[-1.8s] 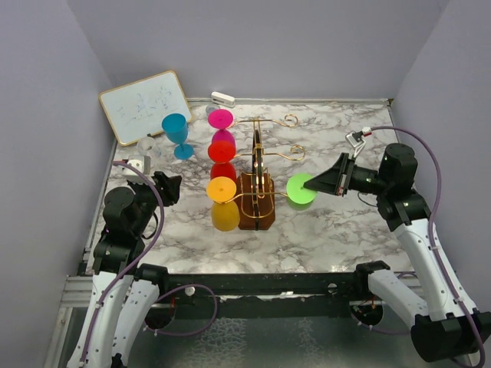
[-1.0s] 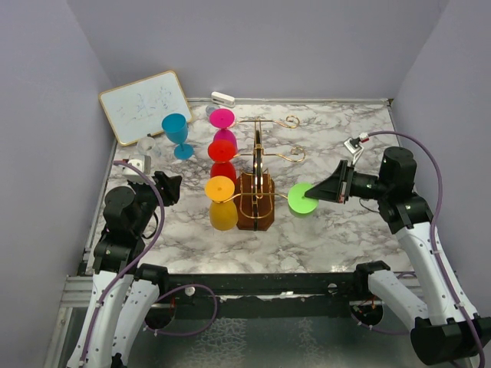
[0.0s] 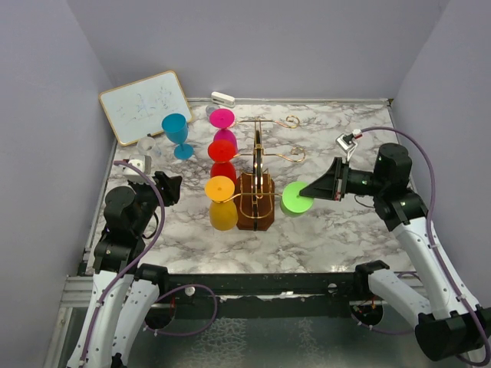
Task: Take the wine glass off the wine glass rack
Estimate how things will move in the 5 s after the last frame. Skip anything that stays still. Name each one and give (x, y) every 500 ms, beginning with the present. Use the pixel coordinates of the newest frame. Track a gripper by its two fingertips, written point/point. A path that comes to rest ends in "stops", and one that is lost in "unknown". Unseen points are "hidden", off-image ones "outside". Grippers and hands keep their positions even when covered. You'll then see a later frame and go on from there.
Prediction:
green wine glass: (297, 199) (294, 185) (306, 171) (324, 129) (302, 126) (271, 145) (254, 160) (237, 174) (223, 193) (218, 200) (218, 200)
robot's left gripper: (167, 175)/(180, 176) (167, 175)/(180, 176) (168, 175)/(180, 176) (167, 175)/(180, 176) (167, 176)/(182, 176) (157, 121)/(176, 123) (190, 141)/(204, 143) (187, 158)/(201, 161) (188, 169)/(202, 170) (190, 174)/(202, 175) (185, 175)/(197, 178)
robot's right gripper: (301, 191)/(301, 191) (296, 181)/(296, 181) (302, 164)/(303, 164) (326, 131)/(327, 131) (260, 132)/(261, 131) (273, 174)/(274, 173) (264, 184)/(264, 184) (252, 197)/(251, 197) (242, 208)/(242, 208) (241, 214)/(240, 214) (242, 213)/(241, 213)

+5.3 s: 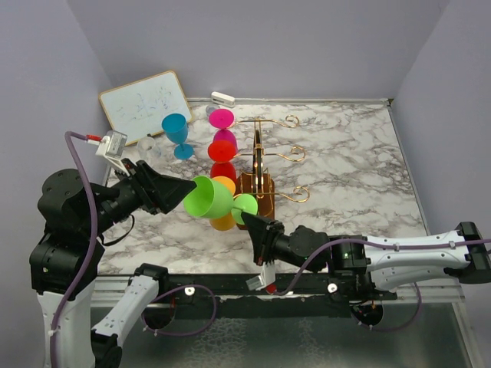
green wine glass: (219, 199) (219, 199) (221, 197) (220, 193) (211, 184) (185, 150) (167, 124) (129, 128) (121, 148) (130, 164) (133, 170)
robot's left gripper: (184, 179)/(196, 181) (183, 179)/(195, 181) (185, 180)/(196, 182) (190, 181)/(197, 183) (191, 181)/(191, 181) (149, 136)/(150, 136) (145, 120)/(145, 120) (85, 110)/(85, 110) (103, 157)/(103, 156) (114, 169)/(114, 169) (111, 167)/(125, 158)
robot's right gripper: (242, 214)/(241, 214) (242, 214)/(242, 214) (244, 211)/(243, 211) (241, 209)/(241, 209) (245, 204)/(241, 204) (257, 192)/(255, 188) (289, 121)/(302, 114) (288, 135)/(298, 129) (292, 137)/(304, 132) (275, 162)/(287, 154) (276, 163)/(292, 154)

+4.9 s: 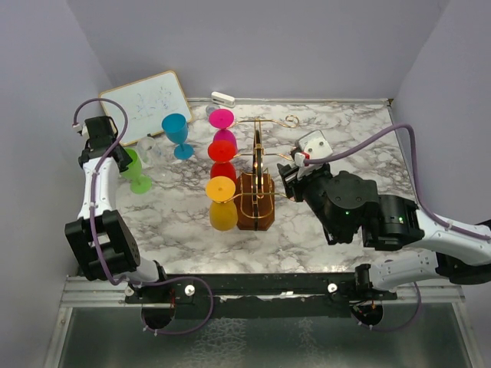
pink wine glass: (223, 133) (223, 133) (223, 133) (223, 133) (223, 133) (223, 133) (223, 133) (221, 132) (220, 128) (220, 121) (219, 122)
robot's left gripper: (112, 170)/(122, 163) (112, 146)/(132, 133) (165, 142)/(181, 135) (174, 146)/(190, 141) (176, 149)/(191, 144) (177, 155)/(192, 150) (177, 159)/(193, 154) (178, 162)/(193, 157) stops
robot's right gripper: (279, 162)/(294, 153) (262, 148)/(279, 138) (245, 84)/(252, 82) (243, 95)/(246, 93) (231, 112)/(235, 110) (230, 110)/(235, 109) (224, 115)/(230, 113) (223, 119)/(228, 117) (222, 116)/(223, 115) (219, 110)/(220, 110) (219, 110)/(219, 110)

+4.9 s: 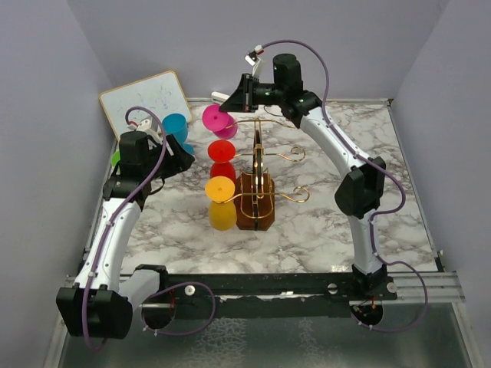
pink wine glass: (219, 122) (219, 124) (221, 125) (230, 130) (240, 110) (251, 83) (236, 96) (236, 120) (231, 137) (220, 148) (216, 158)
robot's left gripper: (178, 163)/(193, 158) (178, 164)/(193, 159) (178, 164)/(193, 159) (178, 164)/(193, 159) (178, 164)/(193, 159) (173, 136)/(190, 132) (183, 110)/(196, 106) (182, 115)/(194, 110) (179, 123)/(190, 117) (182, 132)/(193, 126) (182, 140)/(194, 135)
robot's right gripper: (219, 110)/(219, 110) (219, 111)/(220, 111) (222, 112)/(222, 112) (231, 118)/(231, 118) (240, 96)/(240, 96) (255, 94)/(256, 93) (231, 137)/(231, 136) (241, 158)/(241, 157) (239, 173)/(239, 173) (233, 180)/(232, 180) (233, 186)/(232, 186)

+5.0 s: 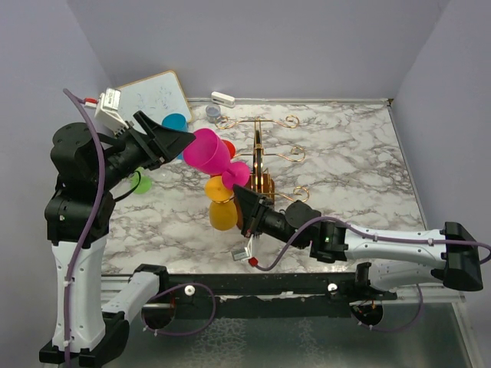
pink wine glass: (216, 158) (213, 154) (208, 149) (177, 130) (169, 141) (174, 149) (177, 151) (178, 156) stops
robot's left gripper: (182, 140)/(194, 135) (188, 149)/(195, 146) (185, 143)/(186, 143) (153, 125)/(153, 125) (147, 137)/(147, 137) (162, 146)/(163, 146) (162, 146)/(163, 145) (162, 145)/(165, 145) (161, 146)/(167, 145) (147, 125)/(154, 123) (155, 143)/(162, 141)
robot's right gripper: (233, 186)/(232, 186) (227, 186)/(226, 186) (231, 182)/(226, 181) (232, 169)/(229, 165) (241, 75)/(255, 62) (251, 100)/(263, 92) (270, 104)/(283, 99) (263, 125)/(275, 120) (261, 129)/(273, 123) (236, 126)/(249, 118) (243, 115)/(248, 114)

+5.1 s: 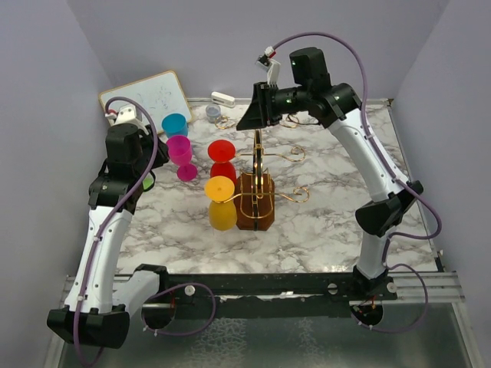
robot's left gripper: (159, 148)/(166, 146) (166, 152)/(173, 150) (170, 155)/(176, 153) (170, 157)/(177, 155) (172, 159)/(178, 158) (173, 162)/(179, 161) (174, 163)/(180, 161) stops
robot's right gripper: (238, 127)/(242, 126) (234, 140)/(238, 139) (230, 144)/(235, 143) (226, 145)/(231, 144) (222, 145)/(229, 142) (222, 144)/(228, 142) (222, 146)/(228, 144) (221, 152)/(225, 150) (222, 152)/(224, 151) (219, 151)/(222, 149) (217, 155)/(219, 153)

